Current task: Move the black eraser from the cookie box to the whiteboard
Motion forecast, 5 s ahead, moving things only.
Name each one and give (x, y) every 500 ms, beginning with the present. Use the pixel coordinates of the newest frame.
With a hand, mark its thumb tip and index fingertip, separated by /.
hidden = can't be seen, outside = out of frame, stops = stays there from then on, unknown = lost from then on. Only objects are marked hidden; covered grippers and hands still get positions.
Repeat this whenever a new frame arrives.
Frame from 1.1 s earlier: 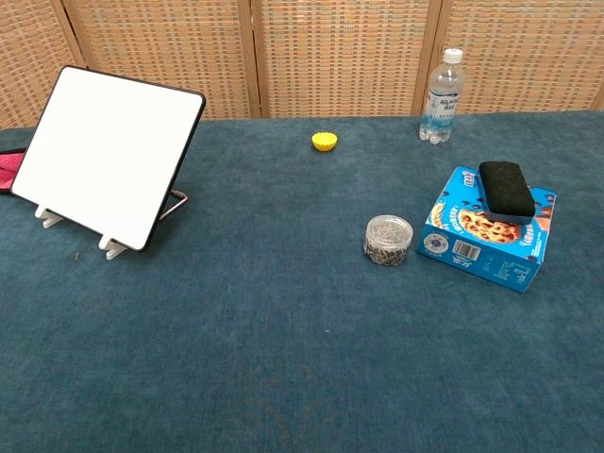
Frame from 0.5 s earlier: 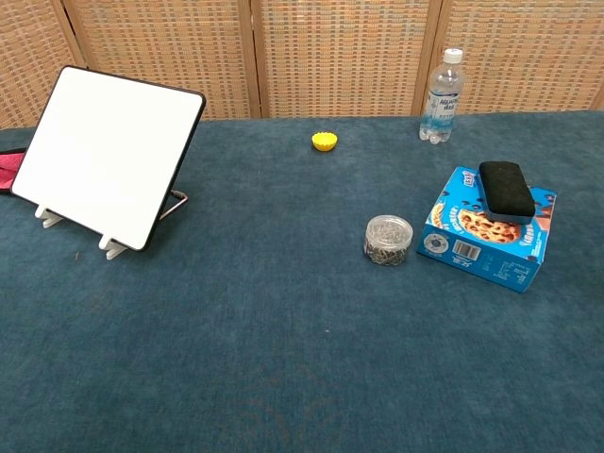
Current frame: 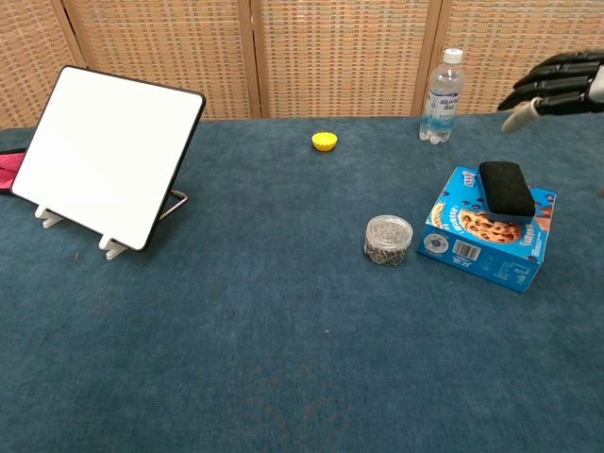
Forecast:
black eraser with blue base: (506, 192) (506, 192) (499, 187) (493, 181) (442, 196) (349, 224) (238, 271) (199, 297) (194, 298) stops
right robot hand: (599, 194)/(504, 130) (561, 208)/(481, 169) (530, 202)/(473, 179) (513, 200)/(473, 181) (463, 216)/(422, 194) (375, 247)/(327, 224) (264, 287)/(205, 267) (256, 280)/(142, 245) (391, 159)/(287, 74) outside outside

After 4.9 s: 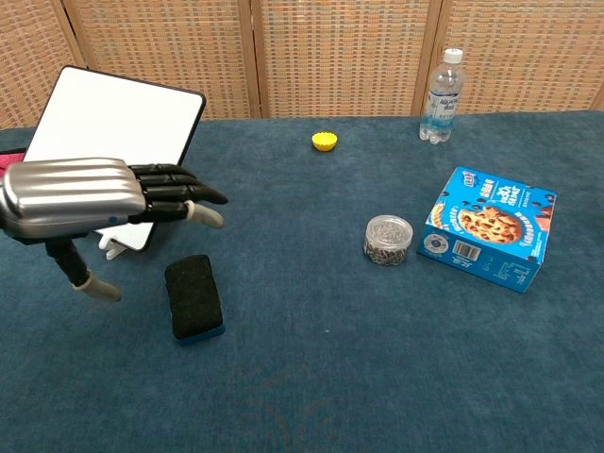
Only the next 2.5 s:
black eraser with blue base: (194, 298) (194, 298) (195, 295) (141, 155) (112, 141) (102, 145)
left robot hand: (118, 296)/(221, 224) (160, 327)/(247, 288) (181, 322)/(227, 295) (142, 186)/(171, 145) (115, 168)/(135, 128) (95, 159)/(117, 76)

